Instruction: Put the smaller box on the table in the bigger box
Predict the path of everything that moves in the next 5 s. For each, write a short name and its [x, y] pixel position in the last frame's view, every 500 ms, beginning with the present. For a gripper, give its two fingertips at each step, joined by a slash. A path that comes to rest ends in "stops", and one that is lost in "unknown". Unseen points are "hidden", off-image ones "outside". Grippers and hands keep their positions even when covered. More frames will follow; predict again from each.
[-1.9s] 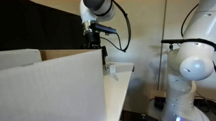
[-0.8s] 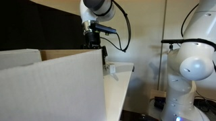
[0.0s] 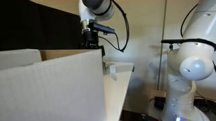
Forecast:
gripper: [101, 64]/[88, 66] [80, 60]/[65, 59] [67, 55]/[52, 55] [62, 53]/[46, 53] [64, 43]/[49, 42] [65, 34]/[49, 33] [60, 32]/[43, 31] stops

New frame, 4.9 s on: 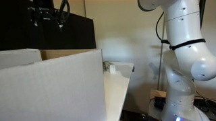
gripper: [60, 32]/[43, 31] [61, 33]/[44, 32] [67, 33]/[50, 33] [82, 30]/[68, 31] [84, 31]/[71, 32] [96, 33]/[86, 36] [103, 40]/[94, 43] [104, 46]/[94, 48] [103, 47]/[94, 50] [108, 50]/[99, 53] [113, 55]/[104, 58]

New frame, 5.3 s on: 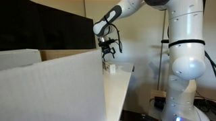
small white 3D glasses box: [109, 67] [109, 67] [109, 67] [108, 68] [106, 66] [106, 62] [110, 53] [109, 45] [106, 42] [106, 40] [101, 39]
gripper: [114, 58]/[105, 61] [113, 62]/[104, 64] [112, 65]/[104, 67] [111, 68]/[106, 70] [109, 67]/[103, 69] [109, 63]/[103, 64] [114, 54]/[108, 56] [113, 46]/[107, 48] [110, 42]/[105, 45] [110, 42]/[105, 44] [106, 40]/[101, 42]

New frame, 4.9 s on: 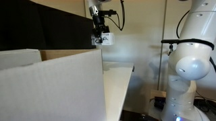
small white 3D glasses box: [103, 39] [94, 36] [87, 34] [89, 26] [91, 23] [88, 25] [85, 24] [78, 21] [73, 20] [72, 22] [64, 23]
gripper: [107, 41]/[102, 43] [98, 38]/[95, 39] [91, 36]/[90, 37] [91, 29]/[93, 30] [92, 27]/[98, 27] [89, 30]/[96, 30] [86, 29]/[94, 29] [80, 28]/[90, 28] [74, 28]/[83, 29] [74, 29]/[83, 30] [68, 30]/[77, 31]

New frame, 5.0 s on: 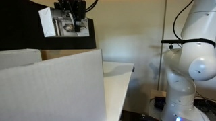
small white 3D glasses box: [64, 23] [29, 23] [13, 38] [6, 45] [12, 48] [26, 55] [32, 59] [32, 60] [30, 62] [28, 64] [27, 64]
gripper: [68, 30]/[77, 31] [41, 32]/[50, 33] [15, 44]/[23, 47] [10, 50]/[16, 54] [19, 51]/[23, 54] [37, 59]/[43, 63] [40, 60]/[47, 63] [40, 61]/[48, 63] [38, 58]/[49, 61] [36, 57]/[49, 60] [30, 50]/[43, 53]

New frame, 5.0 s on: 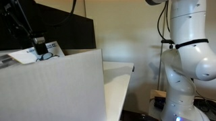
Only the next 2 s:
gripper: [30, 50]/[43, 53] [14, 30]/[30, 36] outside/[17, 25] outside/[9, 22] outside/[9, 22]

